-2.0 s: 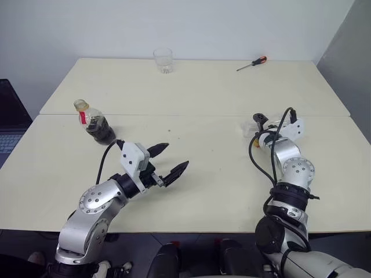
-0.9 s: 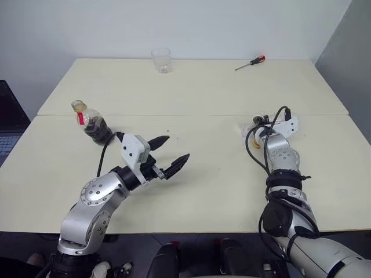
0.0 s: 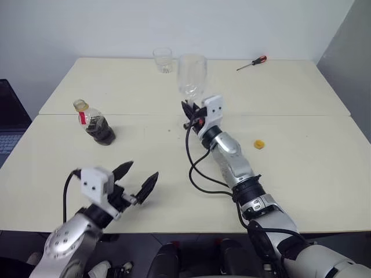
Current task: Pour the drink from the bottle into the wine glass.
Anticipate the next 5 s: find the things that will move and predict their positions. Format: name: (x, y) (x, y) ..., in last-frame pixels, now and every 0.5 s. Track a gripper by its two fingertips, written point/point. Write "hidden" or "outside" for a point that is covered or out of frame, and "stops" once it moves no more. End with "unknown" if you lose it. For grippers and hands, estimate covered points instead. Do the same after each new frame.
clear wine glass: (192, 87) (183, 117) (186, 122) (188, 125) (190, 126) (193, 127) stops
left gripper: (133, 161)/(158, 171) (123, 168)/(152, 177) (126, 166)/(154, 175) (127, 168)/(153, 176) (128, 170)/(153, 179) (98, 165)/(126, 164) (92, 137)/(120, 136) (87, 127)/(116, 126) (83, 119)/(111, 117) (87, 117)/(111, 115) (88, 116)/(112, 114)
right gripper: (182, 101)/(191, 102) (179, 128)/(188, 127) (174, 133)/(189, 122) (169, 138)/(187, 118) (198, 150)/(216, 132) (225, 165)/(242, 141) (229, 179)/(244, 150) (229, 181)/(244, 152) (229, 183)/(243, 154) (226, 180)/(241, 151) (225, 179)/(240, 149)

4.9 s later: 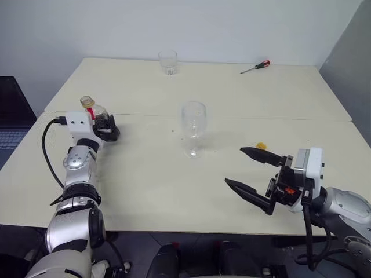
plastic cola bottle: (101, 120) (100, 120) (100, 119) (100, 118) (99, 114) (115, 104) (132, 94) (156, 83) (172, 86) (174, 90) (172, 90)
left gripper: (88, 116)/(112, 114) (89, 115)/(111, 113) (90, 114)/(109, 113) (91, 113)/(109, 112) (90, 108)/(107, 106) (109, 98)/(126, 98) (128, 88)/(144, 91) (156, 79)/(169, 85) (173, 81)/(184, 89) (177, 84)/(185, 93) (177, 83)/(181, 94)
right gripper: (225, 178)/(240, 149) (225, 179)/(240, 150) (225, 180)/(240, 151) (226, 180)/(241, 152) (226, 181)/(241, 152) (226, 174)/(241, 147) (225, 168)/(242, 141) (222, 141)/(242, 117) (212, 123)/(234, 102) (206, 118)/(228, 99) (206, 118)/(228, 98)

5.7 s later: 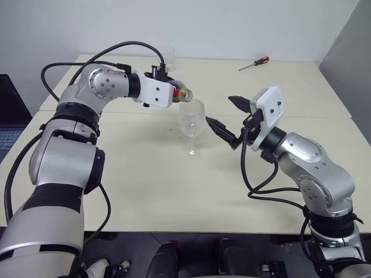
plastic cola bottle: (169, 90) (167, 86) (168, 83) (168, 83) (167, 81) (166, 80) (166, 80) (166, 79) stops
left gripper: (178, 82)/(174, 95) (177, 78)/(173, 92) (177, 75)/(173, 90) (177, 76)/(173, 90) (176, 74)/(172, 89) (175, 73)/(171, 88) (176, 73)/(171, 88) (176, 72)/(171, 87) stops
right gripper: (205, 117)/(228, 97) (205, 116)/(227, 96) (205, 117)/(227, 96) (205, 117)/(227, 97) (205, 118)/(227, 98) (206, 118)/(228, 99) (204, 119)/(227, 100) (200, 122)/(220, 101) (196, 123)/(216, 101) (198, 122)/(218, 101) (198, 121)/(218, 100)

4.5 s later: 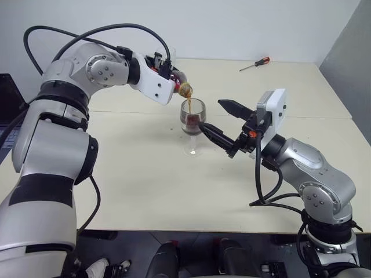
plastic cola bottle: (166, 79) (167, 77) (167, 76) (167, 76) (170, 73) (178, 72) (145, 83) (104, 105) (103, 112) (108, 113) (108, 114)
left gripper: (176, 72)/(171, 87) (176, 69)/(171, 84) (176, 69)/(171, 84) (176, 68)/(171, 83) (178, 66)/(177, 80) (180, 68)/(190, 78) (143, 79)/(158, 84) (97, 100)/(114, 100) (94, 105)/(111, 105) (99, 106)/(117, 107) (96, 105)/(122, 106)
right gripper: (198, 122)/(218, 101) (198, 121)/(218, 100) (198, 120)/(219, 99) (199, 120)/(219, 99) (199, 121)/(220, 100) (200, 122)/(221, 101) (203, 135)/(221, 112) (204, 147)/(222, 124) (204, 151)/(222, 128) stops

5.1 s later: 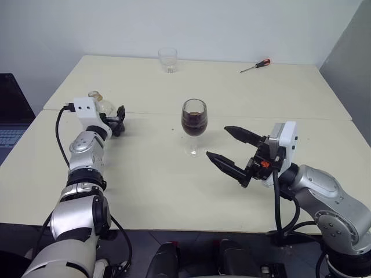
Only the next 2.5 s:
left gripper: (94, 105)/(123, 105) (93, 104)/(122, 105) (93, 115)/(121, 115) (95, 129)/(122, 129) (112, 141)/(138, 139) (120, 148)/(147, 147)
right gripper: (206, 152)/(224, 127) (206, 149)/(224, 125) (212, 149)/(230, 126) (220, 152)/(238, 130) (241, 150)/(263, 137) (258, 152)/(285, 147)

